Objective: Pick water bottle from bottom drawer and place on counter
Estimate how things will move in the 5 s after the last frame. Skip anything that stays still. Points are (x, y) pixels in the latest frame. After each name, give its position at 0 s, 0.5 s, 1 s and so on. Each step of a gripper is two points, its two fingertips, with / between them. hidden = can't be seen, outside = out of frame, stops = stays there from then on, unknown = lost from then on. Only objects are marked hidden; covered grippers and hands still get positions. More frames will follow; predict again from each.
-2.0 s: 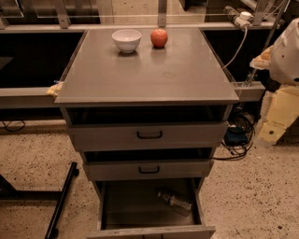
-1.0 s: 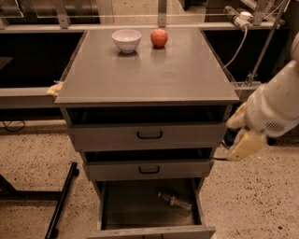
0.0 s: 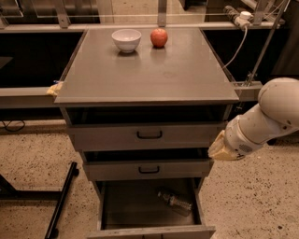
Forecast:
robot gripper: (208, 152)/(210, 156) (201, 163)/(202, 167) (193, 175)/(194, 178) (188, 180)/(189, 183) (185, 186)/(187, 189) (185, 186)/(186, 189) (184, 190)/(185, 193) (181, 191)/(183, 194) (178, 194)/(179, 197) (175, 195)/(174, 199) (174, 194)/(173, 202)

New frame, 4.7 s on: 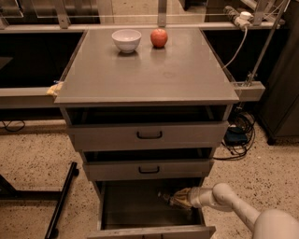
clear plastic water bottle: (177, 204) (177, 204) (177, 204) (177, 204) (177, 203) (177, 203) (178, 203) (180, 203) (186, 204) (191, 202) (193, 199)
robot gripper: (174, 196)/(173, 200) (175, 193)/(173, 204) (175, 190)/(173, 207) (176, 189)/(173, 211) (178, 194)/(175, 210) (178, 195)/(175, 209) (178, 196)/(177, 208) (181, 197)/(179, 210) (188, 197)/(187, 211) (194, 195)/(194, 210) (195, 191)/(197, 208)

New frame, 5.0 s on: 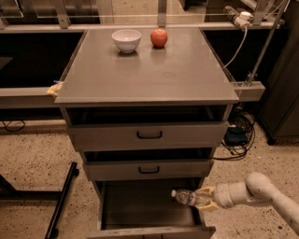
clear plastic water bottle: (193, 199) (201, 173) (208, 147) (217, 113) (222, 93) (216, 86) (199, 74) (185, 65) (180, 68) (178, 72) (178, 72)
robot gripper: (195, 191)/(197, 208) (204, 164)/(205, 182) (213, 137)/(214, 157) (225, 101)/(224, 123) (229, 81)/(228, 104) (223, 74)/(223, 98) (205, 63)/(207, 84) (190, 55)/(192, 75) (184, 59)/(185, 77) (182, 62)/(182, 79) (182, 62)/(182, 81)

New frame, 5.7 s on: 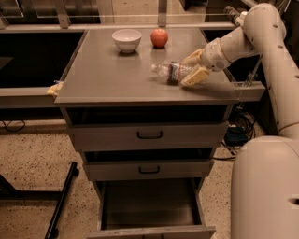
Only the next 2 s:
clear plastic water bottle: (178, 72) (194, 67) (202, 64) stops
robot gripper: (182, 62)/(182, 83) (186, 52)/(187, 92) (192, 42)/(193, 90) (210, 31)/(207, 81) (231, 24)/(224, 76)

